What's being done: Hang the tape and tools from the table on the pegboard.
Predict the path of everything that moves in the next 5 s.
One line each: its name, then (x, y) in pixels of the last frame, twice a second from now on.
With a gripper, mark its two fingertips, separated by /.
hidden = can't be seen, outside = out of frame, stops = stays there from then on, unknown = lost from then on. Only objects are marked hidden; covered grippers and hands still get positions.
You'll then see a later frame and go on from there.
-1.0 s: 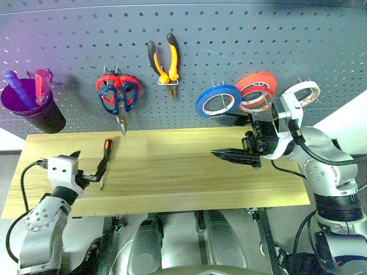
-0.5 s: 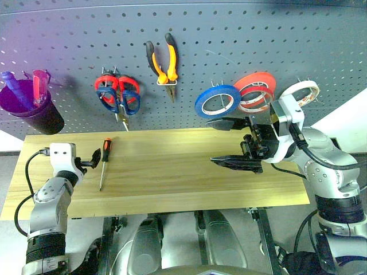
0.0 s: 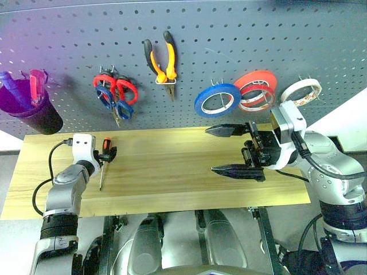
orange and black screwdriver: (105, 159) (104, 158) (105, 158) (102, 161) (90, 147) (67, 117) (42, 70) (18, 24) (37, 36) (42, 60) (45, 73)
left gripper: (89, 147)/(115, 147) (94, 151)/(114, 152) (101, 153)/(109, 153) (99, 157)/(106, 156) (86, 144)/(95, 144) (61, 115)/(73, 114) (35, 68)/(49, 67) (9, 22)/(25, 19) (27, 33)/(42, 36) (32, 58)/(47, 60) (20, 65)/(50, 68)
right gripper: (205, 131)/(210, 168) (205, 132)/(210, 170) (205, 131)/(210, 168) (207, 131)/(212, 168) (208, 127)/(213, 163) (208, 124)/(214, 158) (208, 120)/(214, 155) (207, 117)/(215, 152) stops

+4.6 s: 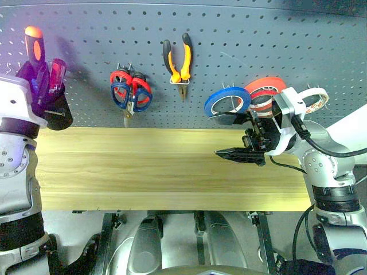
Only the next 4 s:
orange and black screwdriver: (40, 62) (46, 76) (53, 87) (62, 88) (58, 89) (59, 91) (63, 97) (70, 104) (74, 108)
left gripper: (29, 61)/(45, 63) (18, 66)/(52, 70) (16, 63)/(63, 71) (48, 31)/(96, 48) (126, 76)/(156, 96) (145, 132)/(161, 149) (136, 149)/(150, 161) (132, 147)/(149, 155) (131, 146)/(150, 152)
right gripper: (208, 117)/(215, 152) (208, 118)/(215, 152) (208, 118)/(215, 152) (209, 117)/(215, 151) (209, 118)/(215, 151) (211, 122)/(216, 155) (218, 140)/(220, 168) (221, 142)/(214, 162) (223, 143)/(212, 160)

